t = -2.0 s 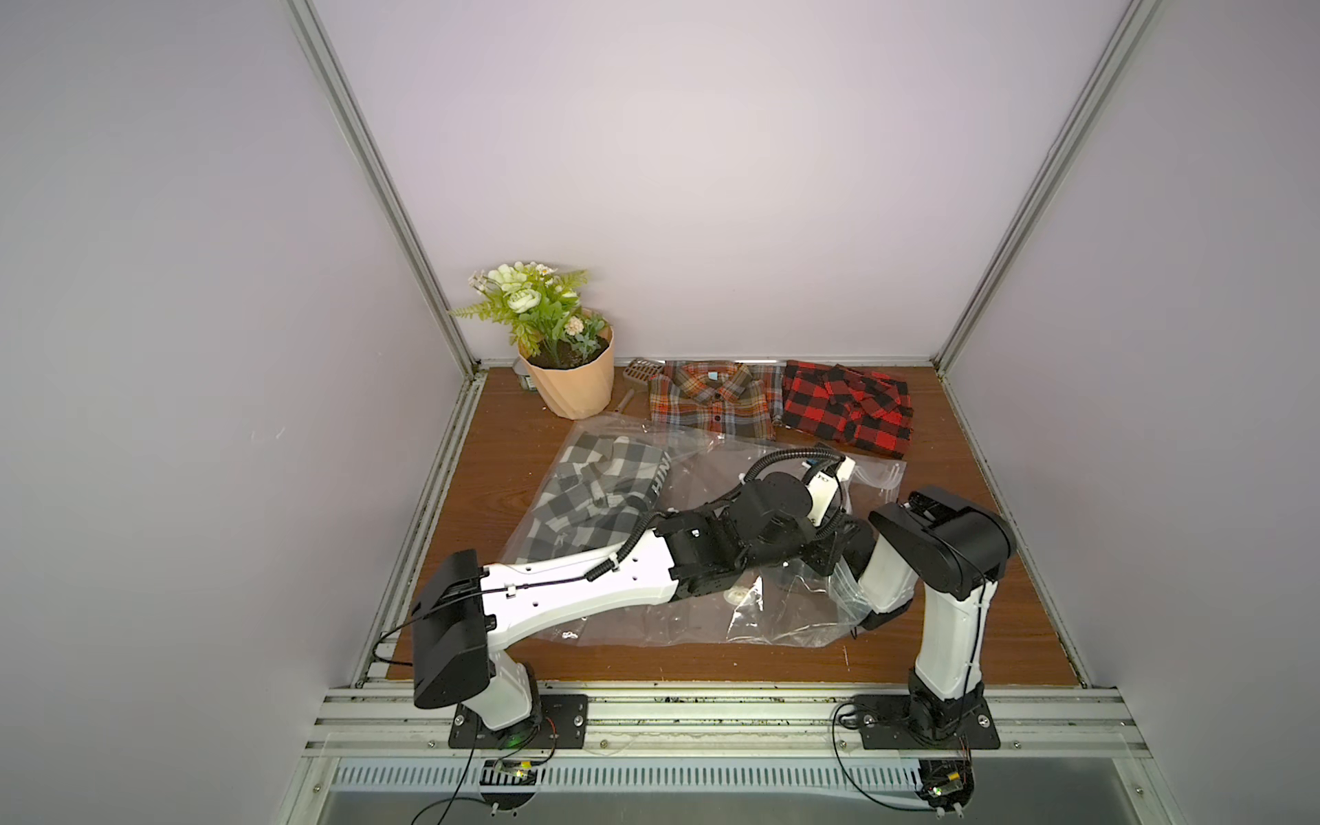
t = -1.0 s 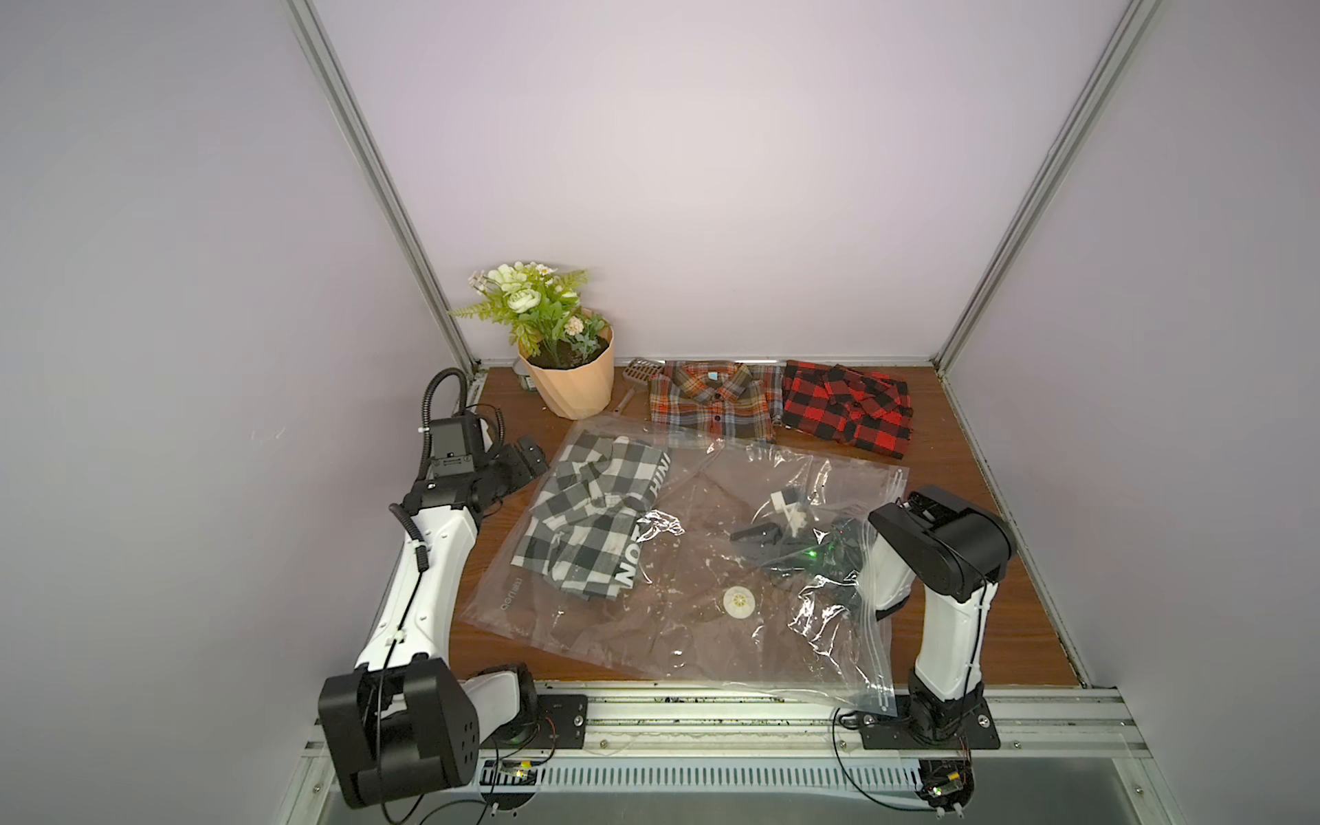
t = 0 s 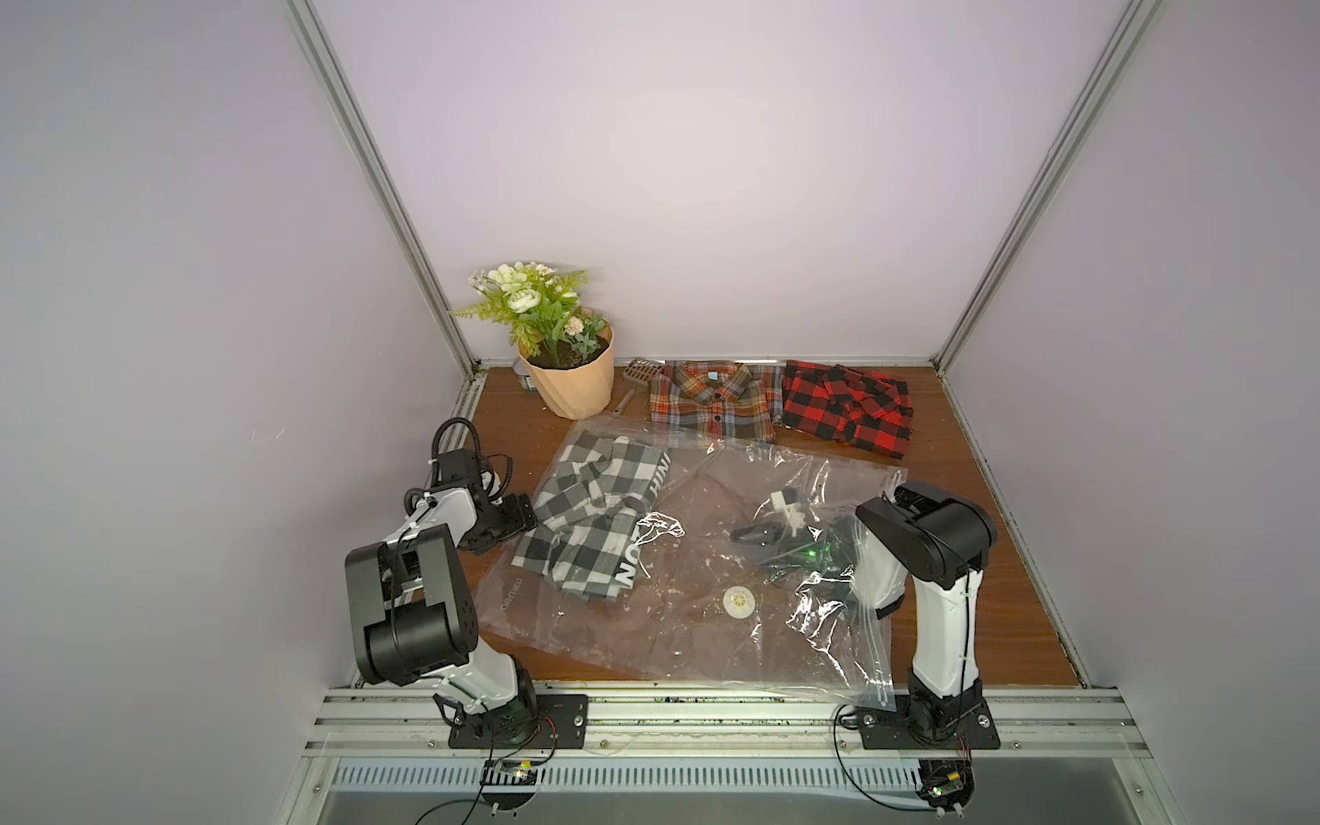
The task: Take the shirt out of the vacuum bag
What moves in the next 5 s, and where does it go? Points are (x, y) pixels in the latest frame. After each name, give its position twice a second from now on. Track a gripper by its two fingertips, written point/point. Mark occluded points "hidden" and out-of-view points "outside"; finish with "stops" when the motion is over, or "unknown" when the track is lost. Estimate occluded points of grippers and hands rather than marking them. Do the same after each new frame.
left gripper: (524, 503)/(536, 524) (522, 513)/(532, 528) (520, 512)/(529, 526) (523, 500)/(531, 515) (534, 479)/(542, 494) (544, 458)/(553, 474) (555, 460)/(563, 472) (555, 472)/(560, 479) stops

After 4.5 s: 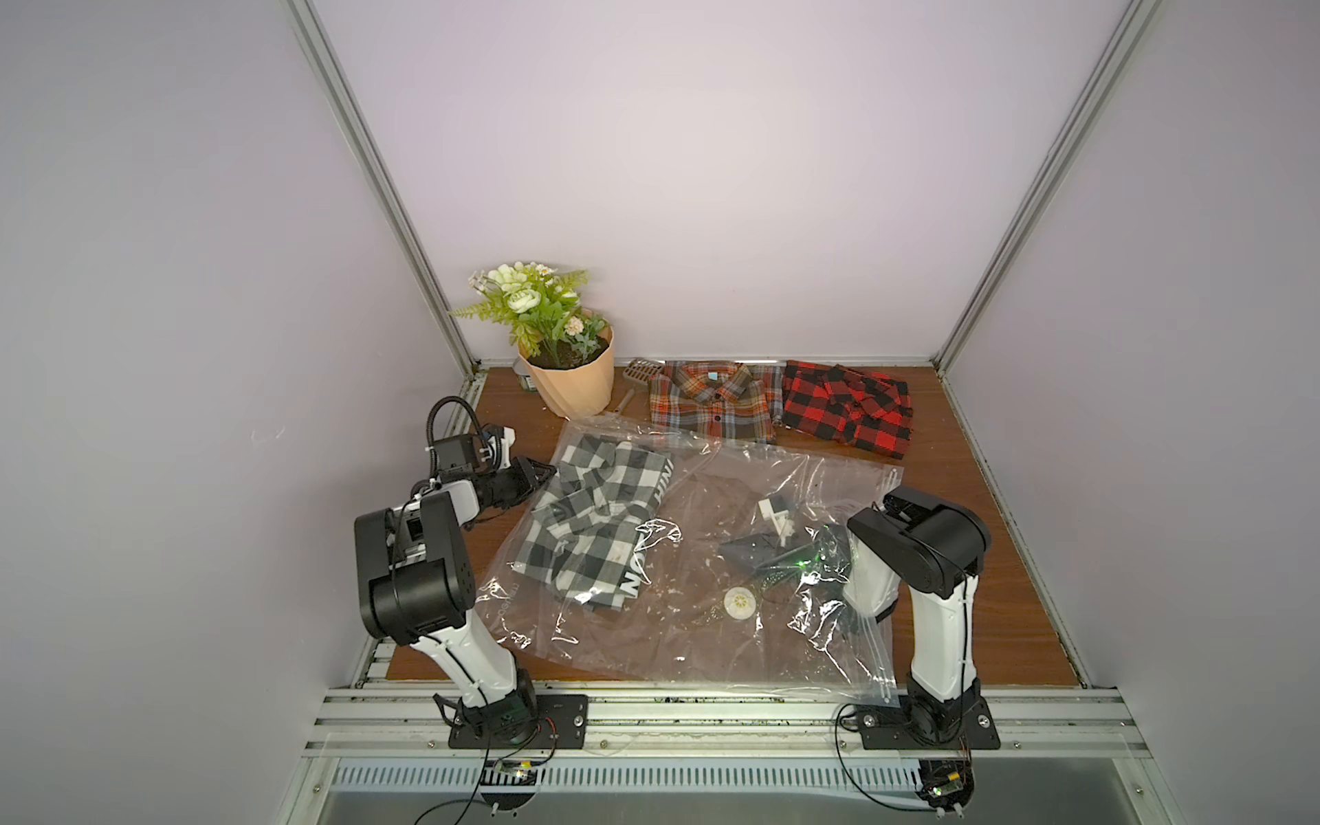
black and white checked shirt: (594, 520) (594, 520) (594, 519) (618, 516) (643, 521) (655, 524) (670, 527) (682, 523) (689, 534) (698, 544) (722, 550)
clear plastic vacuum bag: (695, 561) (695, 561) (694, 559) (684, 548) (678, 542) (677, 542) (676, 539) (673, 533) (672, 535) (671, 546) (672, 554)
left gripper: (551, 468)/(555, 474) (549, 470)/(553, 476) (545, 460)/(549, 467) (542, 423)/(547, 429) (543, 402)/(547, 408) (546, 399)/(550, 405) (548, 393)/(552, 399) (547, 386)/(551, 393) (545, 394)/(549, 400) (525, 416)/(529, 422) (515, 427)/(519, 434)
right gripper: (720, 544)/(736, 567) (718, 544)/(735, 567) (716, 543)/(733, 568) (714, 542)/(730, 569) (713, 542)/(726, 567) (709, 539)/(717, 560) (719, 540)/(722, 552) (723, 544)/(725, 552) (735, 551)/(737, 559) (752, 553)/(754, 561) (778, 553)/(780, 561)

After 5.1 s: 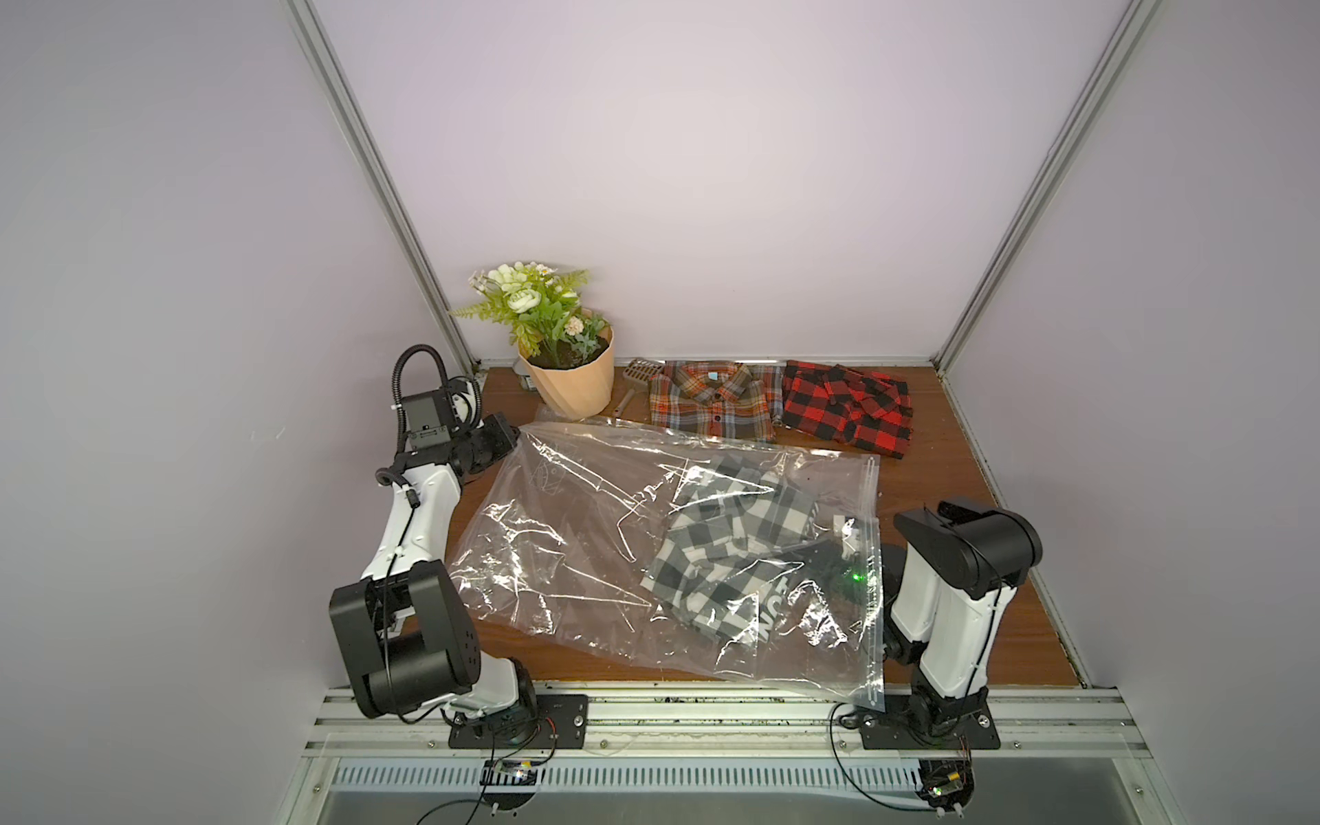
black and white checked shirt: (728, 551) (773, 539) (817, 549) (870, 557) (895, 558) (905, 559) (905, 559) (905, 559) (905, 559) (905, 559) (907, 547)
left gripper: (514, 429)/(518, 435) (503, 439)/(507, 445) (500, 440)/(504, 446) (499, 437)/(503, 443) (517, 443)/(522, 452) (500, 435)/(514, 454) (544, 406)/(559, 429) (691, 474)/(685, 501) (709, 528)/(701, 553) (697, 544)/(689, 571) (685, 553)/(674, 580)
right gripper: (784, 553)/(786, 561) (837, 537)/(834, 546) (877, 551)/(872, 559) (926, 563)/(922, 571) (944, 569)/(940, 577) (956, 571)/(951, 580) (969, 565)/(961, 584) (986, 549)/(971, 575) (918, 522)/(907, 549) (860, 557)/(854, 580) (846, 542)/(846, 555)

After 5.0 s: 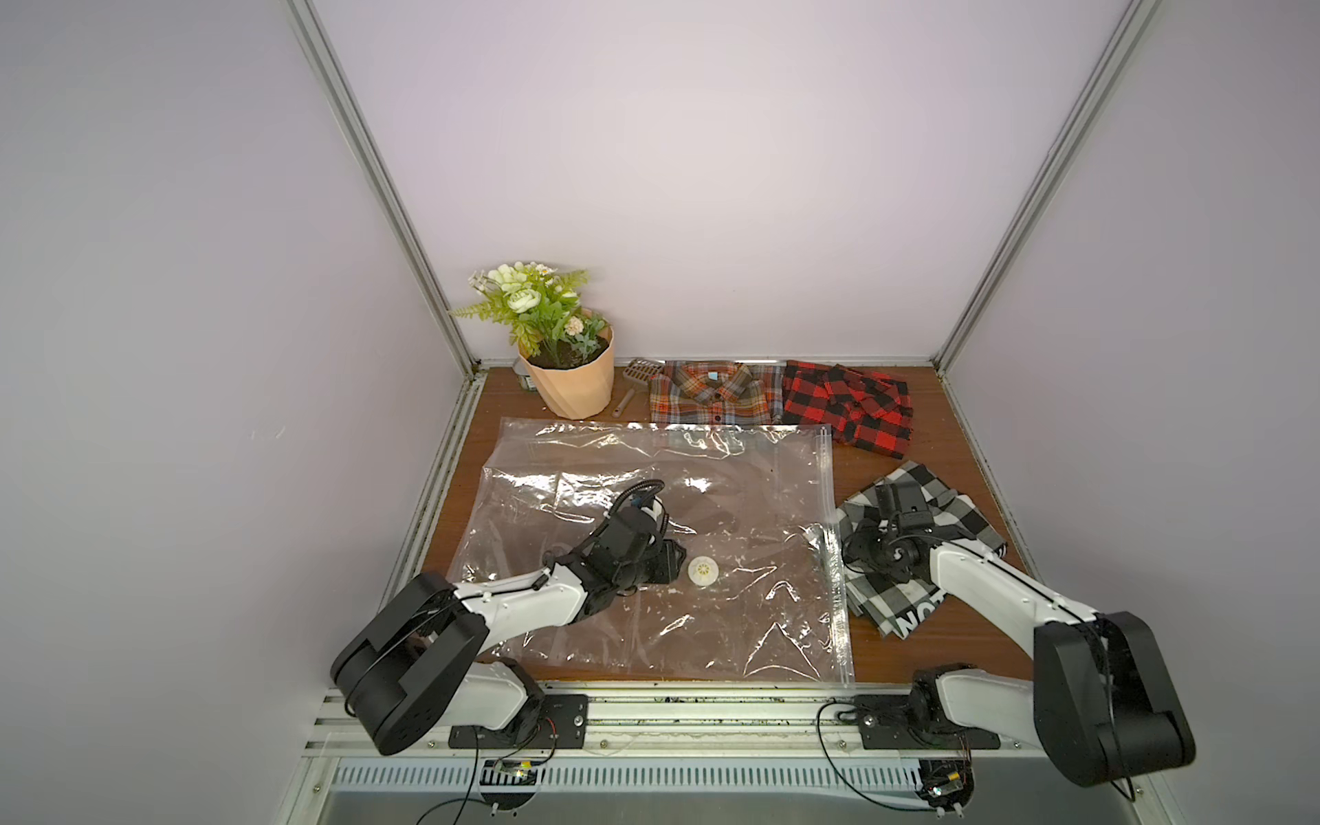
black and white checked shirt: (907, 547) (899, 507) stops
clear plastic vacuum bag: (650, 551) (646, 549) (644, 547) (643, 547) (643, 547) (643, 547) (635, 538) (635, 538) (634, 530) (643, 521) (692, 507)
left gripper: (685, 553)/(674, 580) (670, 561)/(660, 590) (675, 549)/(663, 580) (683, 520)/(668, 551) (674, 520)/(662, 551) (676, 526)/(664, 555) (658, 542)/(648, 569) (662, 538)/(652, 565) (663, 541)/(653, 567) (667, 538)/(657, 565) (680, 518)/(671, 544)
right gripper: (846, 542)/(846, 555) (831, 491)/(831, 503) (847, 469)/(843, 491) (856, 514)/(852, 536) (844, 569)/(835, 588) (823, 596)/(829, 610) (806, 588)/(811, 596) (800, 596)/(804, 604) (788, 550)/(792, 558) (787, 511)/(791, 519) (832, 501)/(836, 508)

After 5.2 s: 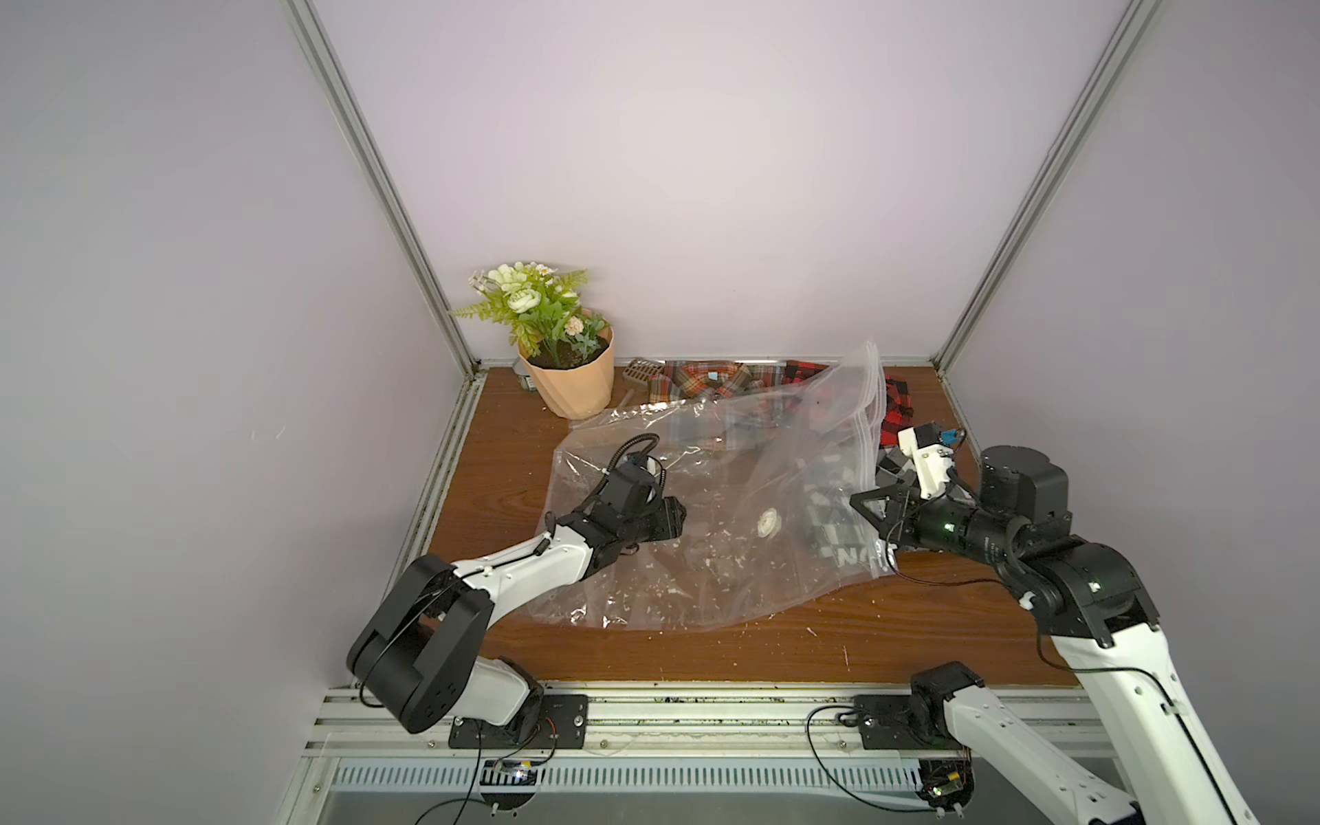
clear plastic vacuum bag: (712, 501) (738, 501) (719, 516) (699, 530) (687, 538) (682, 540) (668, 543) (651, 547) (641, 553) stops
left gripper: (685, 509)/(676, 536) (705, 520)/(699, 544) (702, 535)/(695, 561) (698, 551)/(691, 577) (686, 544)/(679, 571) (668, 524)/(661, 551) (620, 504)/(619, 531) (574, 485)/(579, 512) (557, 464)/(566, 494) (627, 478)/(627, 513) (738, 541)/(725, 571)
right gripper: (850, 497)/(854, 503) (862, 487)/(866, 495) (793, 499)/(797, 506) (724, 511)/(727, 517) (685, 511)/(687, 518) (664, 505)/(666, 511) (625, 519)/(627, 525) (585, 533)/(588, 539) (561, 528)/(566, 535) (639, 475)/(648, 487) (793, 437)/(804, 456)

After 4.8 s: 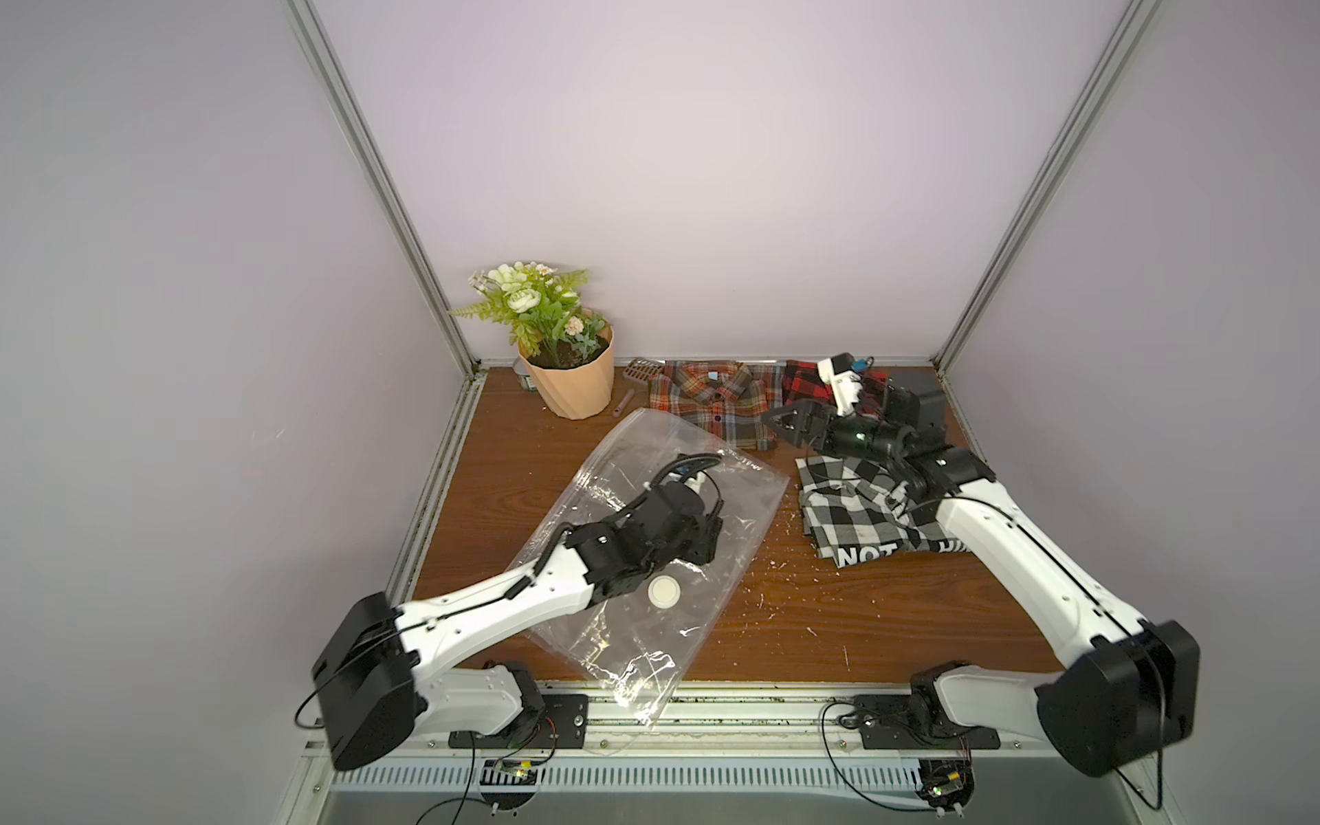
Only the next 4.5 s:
black and white checked shirt: (893, 503) (893, 503) (893, 503) (893, 503) (893, 503) (891, 505) (853, 502) (824, 505) (827, 519) (807, 525)
clear plastic vacuum bag: (646, 557) (646, 557) (565, 547) (548, 541) stops
left gripper: (722, 524)/(709, 559) (763, 567)/(749, 590) (681, 526)/(674, 547) (660, 504)/(656, 524) (656, 476)/(656, 501) (673, 449)/(670, 482) (671, 445)/(665, 482) (665, 448)/(659, 487) stops
right gripper: (765, 415)/(778, 433) (833, 470)/(844, 491) (829, 478)/(839, 499) (831, 484)/(841, 504) (854, 497)/(856, 516) (833, 497)/(835, 514) (794, 492)/(795, 508) (766, 496)/(766, 510) (770, 516)/(773, 530) (747, 532)/(753, 546)

